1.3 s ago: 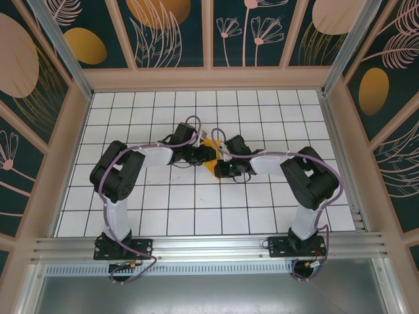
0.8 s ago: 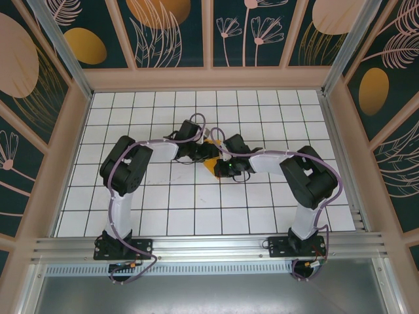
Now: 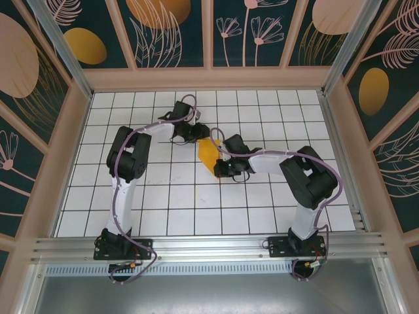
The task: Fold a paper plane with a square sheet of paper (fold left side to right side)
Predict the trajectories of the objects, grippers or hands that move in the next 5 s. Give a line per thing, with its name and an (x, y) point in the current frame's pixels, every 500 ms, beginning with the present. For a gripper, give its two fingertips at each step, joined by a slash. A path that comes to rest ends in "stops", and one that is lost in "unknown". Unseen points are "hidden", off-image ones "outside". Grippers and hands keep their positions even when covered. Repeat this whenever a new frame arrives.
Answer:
orange paper sheet: (210, 154) (211, 155) (211, 156) (212, 157) (212, 157) (213, 156) (215, 143) (217, 123) stops
robot's left gripper: (204, 138)/(209, 135) (195, 127)/(202, 124) (191, 146)/(198, 141) (201, 150)/(208, 146) (207, 150)/(214, 146) (210, 150)/(213, 148) (213, 138)/(214, 138) (216, 108)/(217, 108) stops
robot's right gripper: (217, 173)/(217, 173) (216, 174)/(218, 174) (220, 156)/(229, 156) (219, 157)/(225, 157) (220, 157)/(225, 157) (220, 157)/(226, 158) (233, 152)/(244, 156) (228, 143)/(233, 146) (219, 132)/(221, 134) (225, 134)/(227, 137) (220, 138)/(220, 141)

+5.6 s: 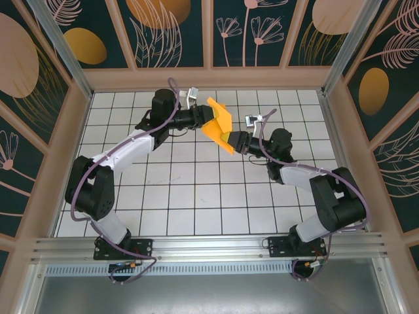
orange paper sheet: (219, 126) (217, 123) (216, 137) (215, 153) (215, 158) (215, 159) (214, 160) (213, 160) (210, 161) stops
robot's left gripper: (215, 116)/(218, 114) (186, 113)/(195, 110) (150, 120)/(164, 116) (139, 122)/(153, 117) (148, 131)/(163, 126) (192, 153)/(202, 149) (205, 154)/(211, 152) (206, 155)/(207, 154) (201, 158)/(203, 158) (201, 158)/(203, 157) (190, 155)/(195, 152)
robot's right gripper: (222, 136)/(222, 137) (224, 135)/(226, 136) (220, 149)/(223, 146) (221, 165)/(223, 160) (208, 180)/(219, 162) (230, 146)/(249, 145) (226, 152)/(239, 152) (225, 156)/(235, 156) (212, 169)/(218, 170) (207, 171)/(212, 171) (206, 174)/(210, 174)

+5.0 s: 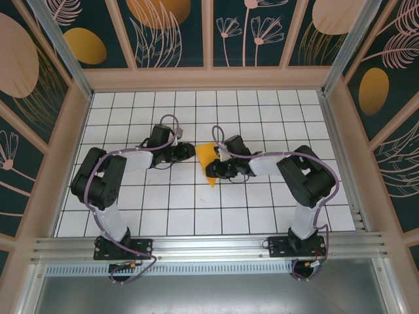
robot's left gripper: (190, 155)/(196, 152) (202, 160)/(207, 159) (204, 162)/(208, 160) (204, 162)/(208, 160) (204, 162)/(208, 160) (203, 161)/(208, 159) (204, 156)/(209, 154) (209, 167)/(213, 166) (206, 171)/(210, 170) stops
robot's right gripper: (206, 174)/(210, 174) (206, 174)/(210, 175) (205, 174)/(210, 174) (218, 160)/(225, 162) (217, 164)/(223, 167) (214, 165)/(217, 166) (215, 165)/(217, 166) (215, 166)/(218, 167) (215, 165)/(218, 166) (214, 164)/(218, 165) (211, 163)/(214, 164)

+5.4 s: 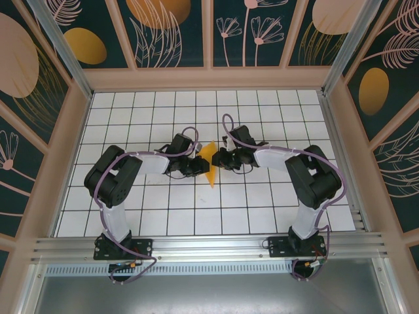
robot's right gripper: (212, 163)/(215, 165) (211, 174)/(215, 175) (210, 178)/(213, 179) (213, 182)/(215, 183) (213, 184)/(215, 184) (213, 185)/(213, 185) (215, 170)/(222, 172) (229, 166)/(232, 168) (220, 161)/(223, 163) (213, 161)/(217, 162) (217, 163)/(220, 165)

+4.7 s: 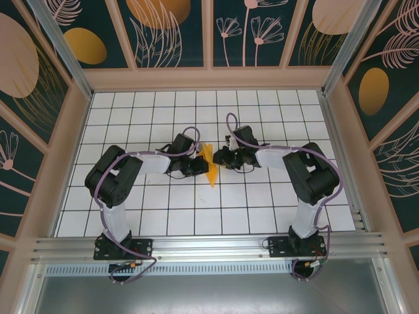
robot's right gripper: (213, 161)/(217, 163) (223, 165)/(226, 166) (219, 168)/(222, 170) (215, 165)/(218, 166) (211, 168)/(215, 169) (211, 167)/(214, 169) (211, 168)/(215, 170) (211, 165)/(215, 167) (210, 164)/(214, 167) (209, 166)/(214, 168) (212, 158)/(218, 162)

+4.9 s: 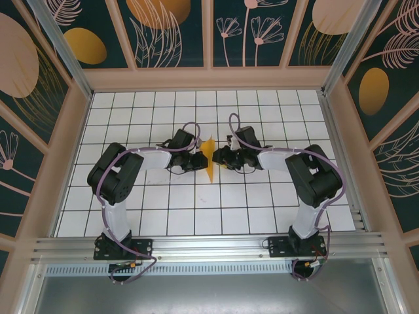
robot's left gripper: (205, 166)/(207, 165) (205, 166)/(209, 165) (205, 166)/(208, 165) (205, 165)/(207, 165) (197, 157)/(202, 156) (203, 150)/(209, 147) (208, 153)/(213, 151) (211, 151)/(211, 151) stops
robot's right gripper: (212, 160)/(217, 163) (212, 158)/(218, 161) (213, 160)/(218, 163) (212, 161)/(218, 164) (211, 161)/(217, 164) (211, 161)/(217, 164) (211, 161)/(217, 164) (211, 161)/(217, 164) (211, 162)/(220, 164) (206, 167)/(216, 167) (209, 170)/(215, 170)

